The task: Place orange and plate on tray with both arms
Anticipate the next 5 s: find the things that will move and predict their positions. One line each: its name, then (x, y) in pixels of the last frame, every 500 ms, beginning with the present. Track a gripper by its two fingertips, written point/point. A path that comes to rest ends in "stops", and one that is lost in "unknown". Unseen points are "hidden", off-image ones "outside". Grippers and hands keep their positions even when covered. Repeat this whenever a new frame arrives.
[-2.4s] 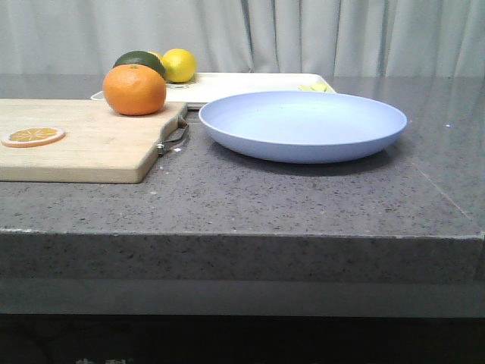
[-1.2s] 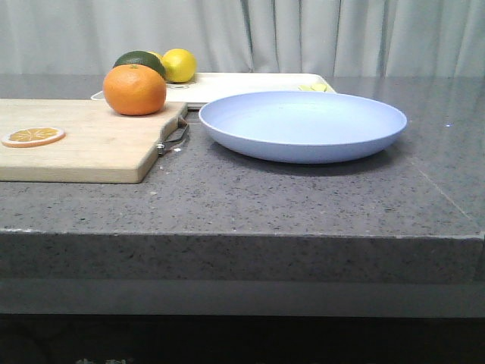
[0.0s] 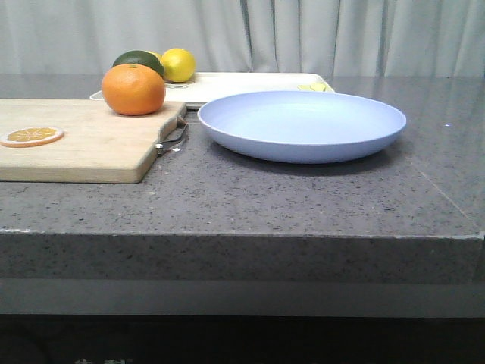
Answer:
orange: (134, 89) (134, 89) (134, 89) (134, 89) (129, 88) (125, 87) (119, 84) (124, 87) (125, 88) (146, 27) (256, 68)
robot's left gripper: outside outside outside outside outside (139, 42)/(177, 39) (133, 57)/(177, 56) (135, 85)/(181, 83) (136, 87)/(175, 85) (163, 20)/(204, 15) (320, 46)/(370, 42)

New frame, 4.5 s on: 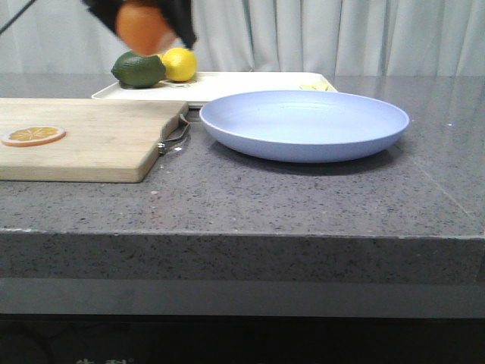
orange: (144, 27) (254, 67) (299, 95) (301, 101) stops
robot's left gripper: (161, 20)/(202, 16) (320, 45)/(370, 41) (315, 91)/(368, 92) (304, 92)/(362, 96) (307, 25)/(370, 21) (303, 23)/(367, 19) (324, 3)/(341, 1) outside outside outside outside

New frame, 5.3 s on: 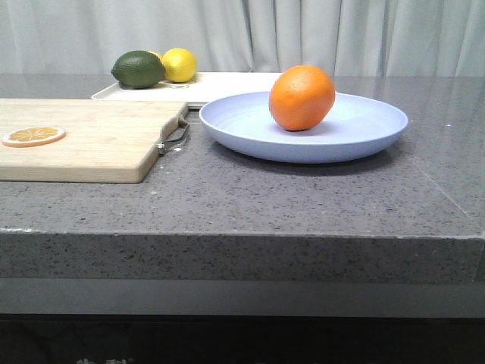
orange: (302, 98) (302, 98) (301, 98) (300, 97) (298, 97) (271, 89) (223, 50) (170, 5) (179, 27) (189, 50) (193, 67)
light blue plate: (303, 126) (303, 126) (302, 126) (302, 126) (301, 127) (278, 120) (250, 78) (220, 28) (222, 50) (225, 72) (226, 82)
robot's right gripper: outside outside (390, 68)/(442, 79) (372, 115)/(415, 123) (384, 122)/(392, 124) (366, 112)/(371, 114) (330, 49)/(334, 52) (293, 32)/(296, 34) (281, 70)/(284, 73) (287, 79)/(289, 82) (282, 73)/(294, 84)

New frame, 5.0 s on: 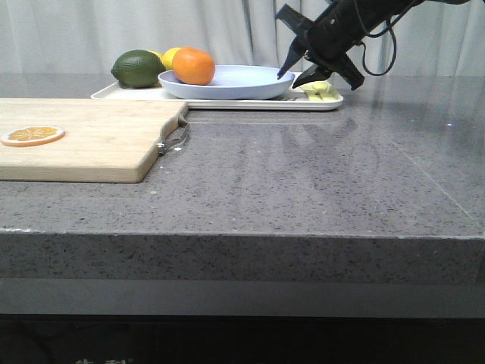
robot's right gripper: (282, 73)/(294, 84) (311, 1)/(316, 6) outside outside outside outside stops

